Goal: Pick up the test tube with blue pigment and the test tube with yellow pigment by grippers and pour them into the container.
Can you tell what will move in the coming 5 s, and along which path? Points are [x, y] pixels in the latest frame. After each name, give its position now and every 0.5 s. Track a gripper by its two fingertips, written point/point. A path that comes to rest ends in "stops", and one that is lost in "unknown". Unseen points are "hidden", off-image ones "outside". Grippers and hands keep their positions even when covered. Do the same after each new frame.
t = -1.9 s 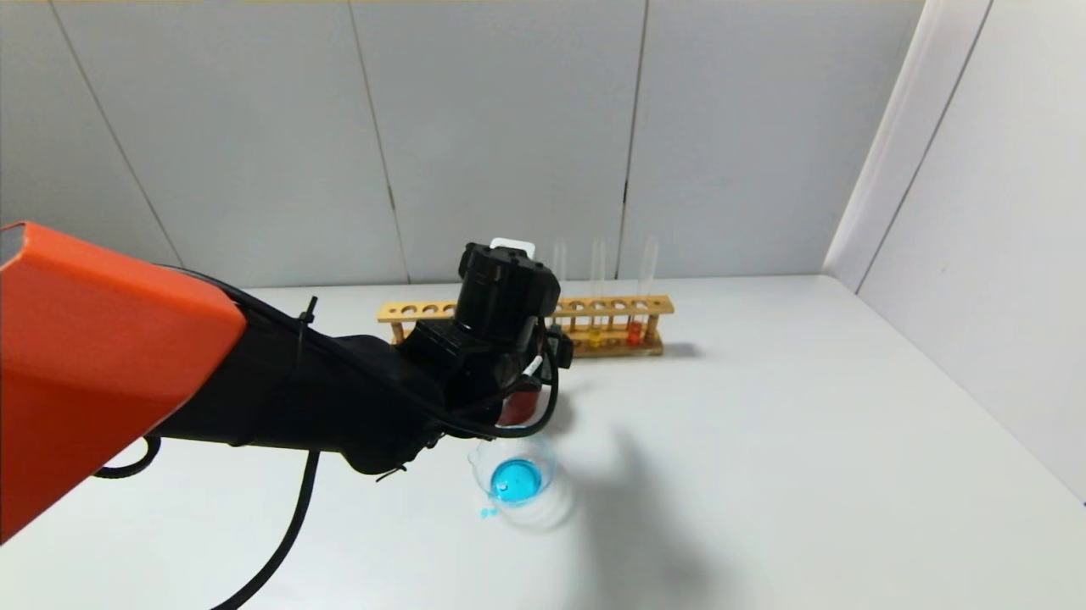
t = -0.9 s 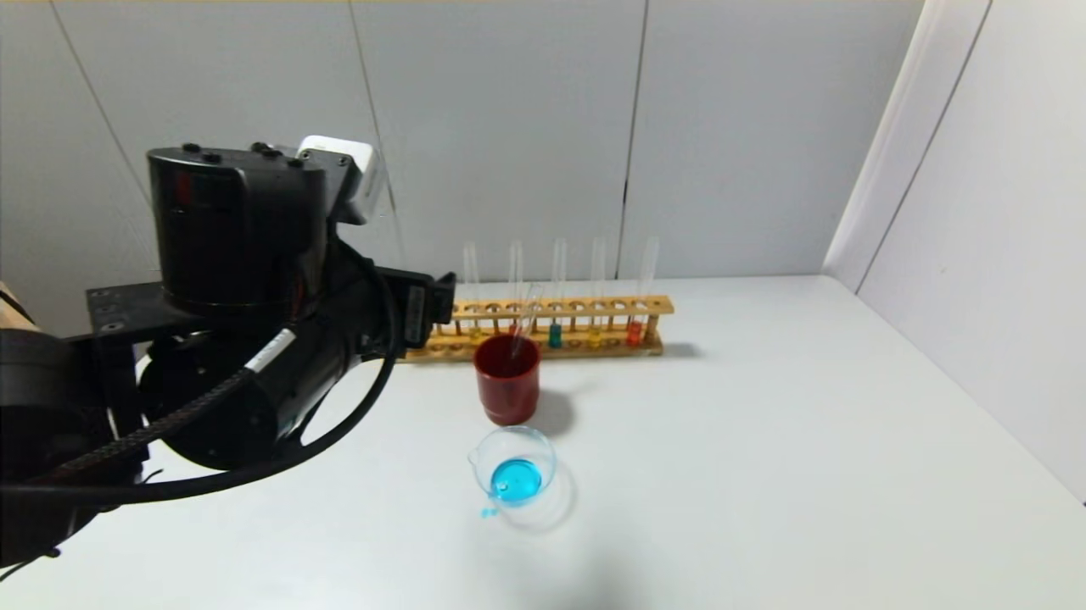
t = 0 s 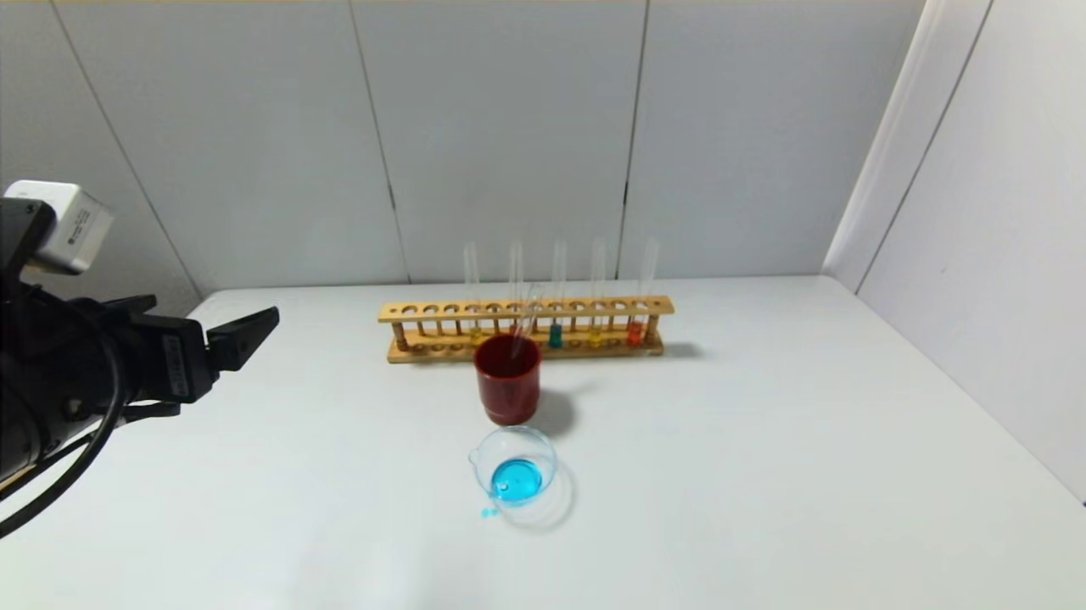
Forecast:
robot's left gripper: [152, 295]/[267, 303] [152, 297]/[267, 306] [271, 251]/[371, 266] [354, 251]/[439, 266] [390, 251]/[468, 264] [411, 254]/[484, 267] [421, 263]/[490, 274] [425, 270]/[493, 280] [428, 271]/[492, 281] [452, 279]/[471, 282] [460, 277]/[464, 278]

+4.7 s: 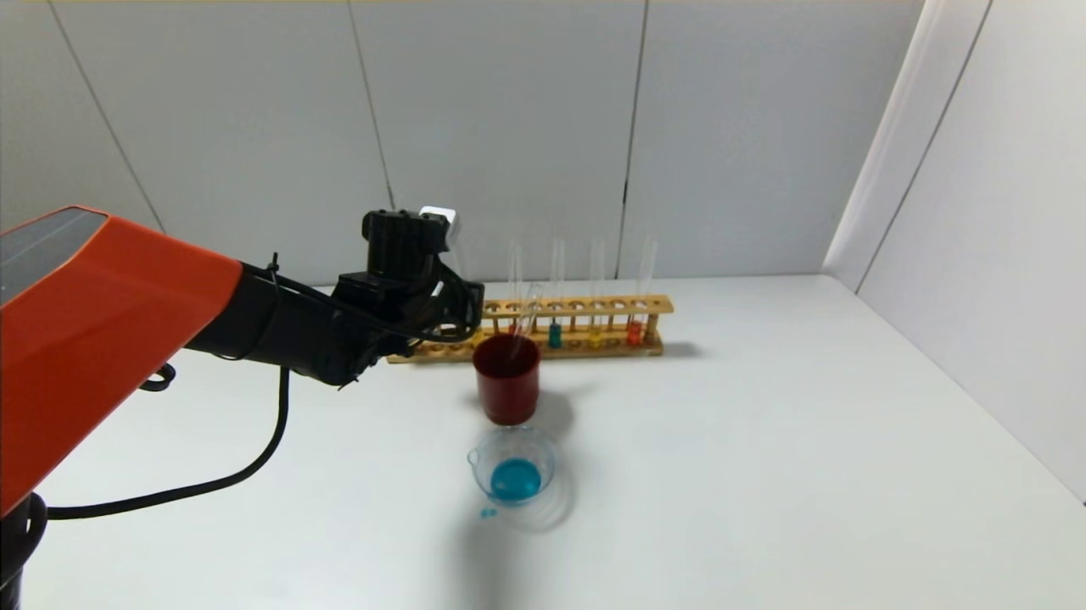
robot's left gripper: [457, 280]/[466, 281] [460, 273]/[463, 274] [458, 268]/[461, 269] [455, 267]/[459, 267] [451, 265]/[454, 266] [447, 270]/[453, 271] [428, 269]/[475, 276] [418, 267]/[488, 278] [425, 266]/[494, 276] [434, 255]/[501, 264] [435, 264]/[500, 273]

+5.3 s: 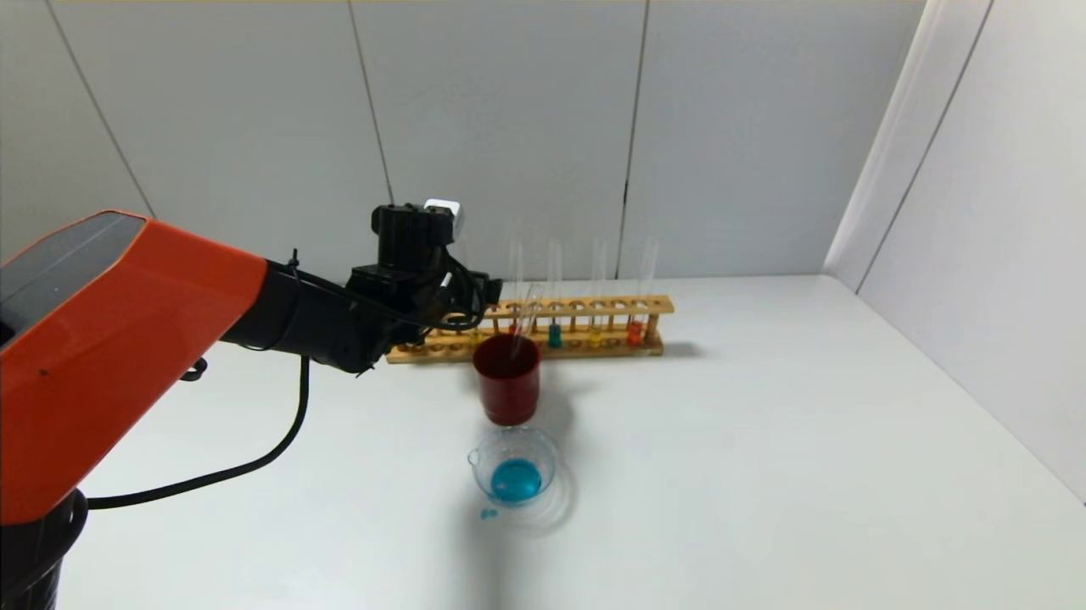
test tube with yellow pigment: [468, 295] [470, 295] [472, 295] [470, 284] [466, 258] [451, 214] [428, 173] [377, 186] [333, 245] [290, 306] [282, 360]
robot's left gripper: [435, 266]/[499, 274] [450, 273]/[487, 277] [465, 275]/[474, 276] [464, 270]/[473, 271] [460, 238]/[470, 239] [454, 194]/[464, 195] [431, 150]/[442, 152] [382, 153]/[394, 156] [336, 221]/[350, 225] [291, 278]/[305, 283] [280, 334]/[294, 341]

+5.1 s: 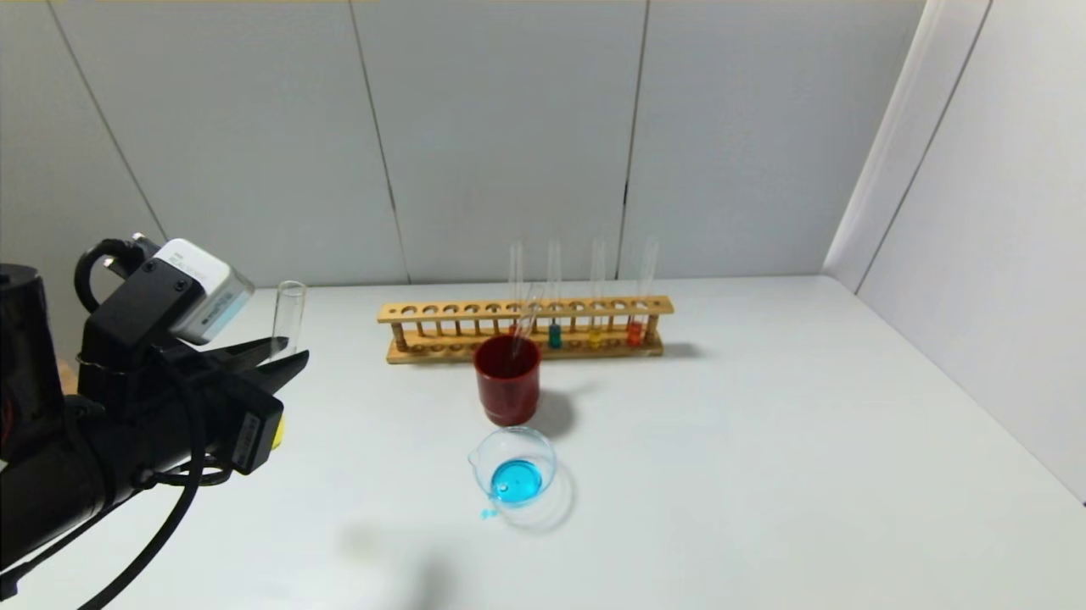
test tube with yellow pigment: [282, 368] [317, 377] [350, 378] [366, 376] [370, 373] [351, 374] [306, 381] [261, 388] [249, 404] [277, 410] [319, 406]
robot's left gripper: [283, 338]/[297, 346] [319, 352]/[331, 361] [361, 348]/[373, 356] [371, 348]/[382, 355] [383, 339]/[393, 348] [349, 336]/[360, 344] [279, 327]/[291, 334] [250, 355]/[260, 364] [260, 378]/[268, 390] [270, 390]/[278, 402] [324, 384]/[331, 397]

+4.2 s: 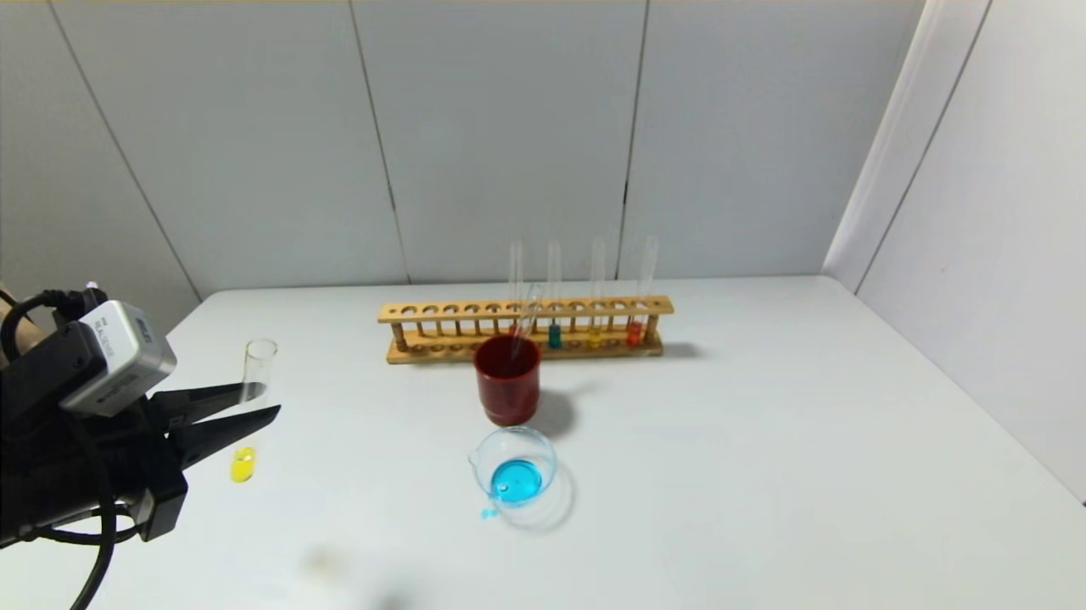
test tube with yellow pigment: [251, 412] [294, 408] [336, 404] [378, 399] [401, 407] [413, 407] [420, 403] [427, 395] [434, 384] [437, 384] [434, 397]
robot's left gripper: [261, 386]/[269, 398] [290, 393]/[297, 405] [345, 384]/[352, 396] [390, 383]/[397, 395] [420, 403]/[426, 415] [430, 414]/[435, 426] [434, 404]/[438, 417] [430, 397]/[432, 409] [437, 371]/[437, 383] [438, 375]/[437, 388] [429, 392]/[428, 404]

